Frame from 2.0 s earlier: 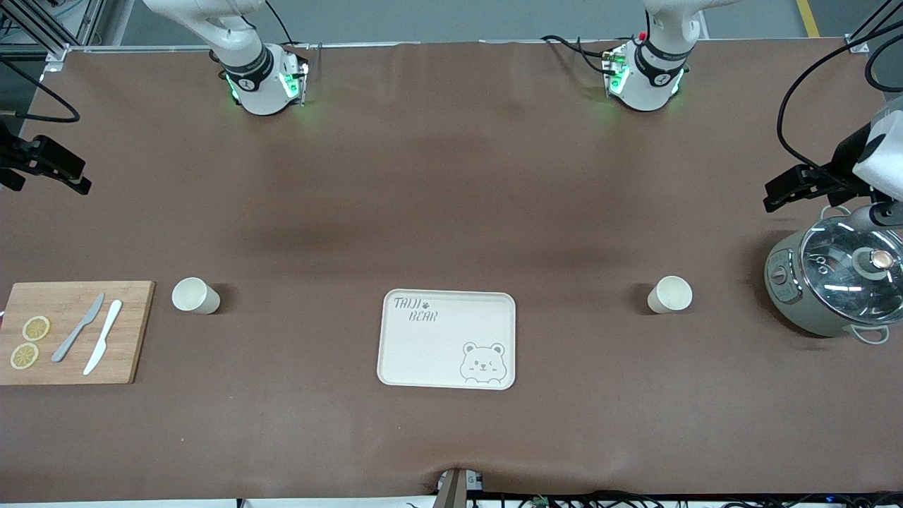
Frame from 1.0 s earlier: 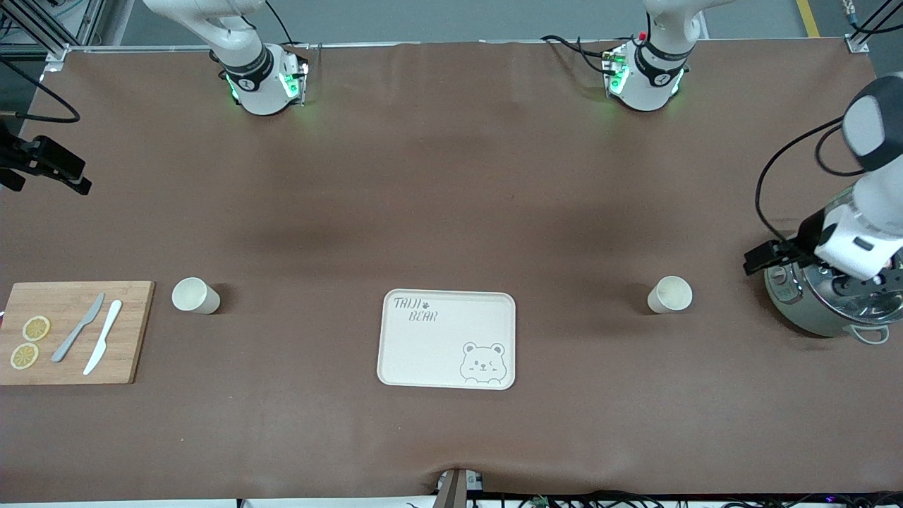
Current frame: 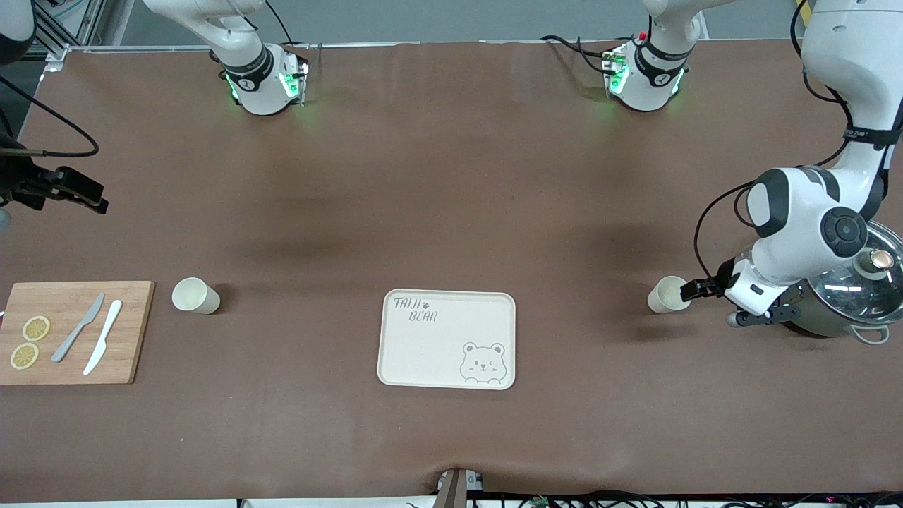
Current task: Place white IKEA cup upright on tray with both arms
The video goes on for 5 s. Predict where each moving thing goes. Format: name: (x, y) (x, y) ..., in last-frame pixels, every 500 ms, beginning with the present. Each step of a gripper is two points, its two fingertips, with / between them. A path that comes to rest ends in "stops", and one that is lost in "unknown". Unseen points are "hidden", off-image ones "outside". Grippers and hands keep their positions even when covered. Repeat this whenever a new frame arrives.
white cup: (670, 295) (670, 295) (669, 293) (658, 295) (635, 303) (570, 308) (510, 310) (491, 310) stops
white cup: (196, 296) (196, 296) (196, 296) (196, 296) (196, 296) (196, 296) (199, 292) (199, 290) (213, 304) (266, 315) (334, 316)
robot's left gripper: (684, 298)/(715, 294) (681, 294)/(707, 290) (683, 289)/(690, 288) (681, 290)/(682, 290) (662, 300)/(663, 300) (585, 305)/(587, 305) (511, 304)/(512, 303) (498, 305)/(504, 301) (496, 322)/(526, 303) (585, 340)/(620, 313) (706, 329)/(747, 307)
robot's right gripper: (46, 206)/(104, 209) (76, 227)/(130, 231) (114, 268)/(159, 272) (134, 275)/(173, 281) (144, 279)/(180, 285) (160, 278)/(192, 285) (177, 281)/(188, 284) (182, 282)/(183, 283) (181, 297)/(182, 297) (251, 311)/(252, 311) (326, 304)/(327, 304)

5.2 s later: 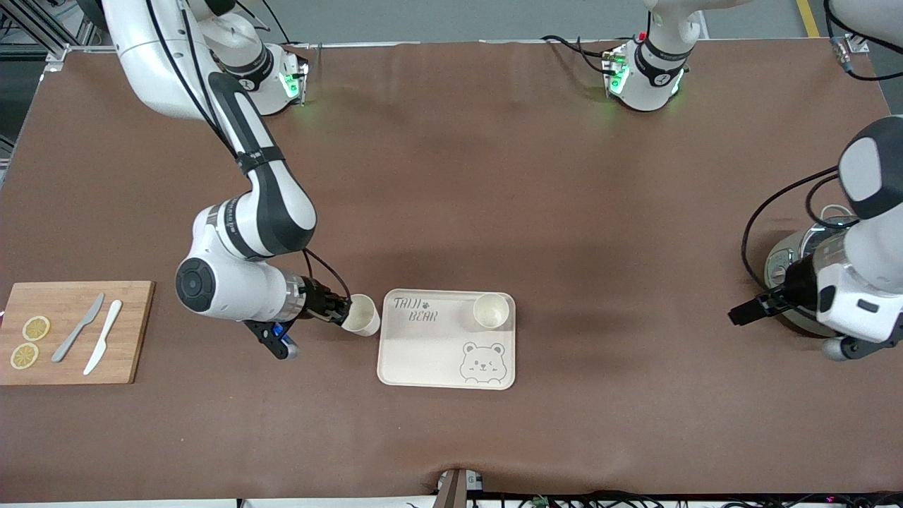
white cup: (360, 315) (392, 317) (406, 315) stops
robot's left gripper: (736, 317)/(780, 298) (781, 259)/(831, 243) (780, 217)/(836, 207) (773, 199)/(830, 189) (767, 188)/(825, 180) (762, 189)/(821, 182) (762, 188)/(821, 183) (761, 190)/(820, 185) (759, 193)/(817, 188) (749, 189)/(808, 186) (765, 185)/(825, 180)
robot's right gripper: (349, 303)/(350, 304) (383, 307)/(384, 308) (391, 304)/(396, 308) (350, 287)/(377, 311) (287, 264)/(322, 294) (147, 232)/(193, 252) (72, 180)/(133, 179) (38, 177)/(98, 174) (45, 179)/(102, 176) (7, 158)/(70, 154) (24, 156)/(88, 152)

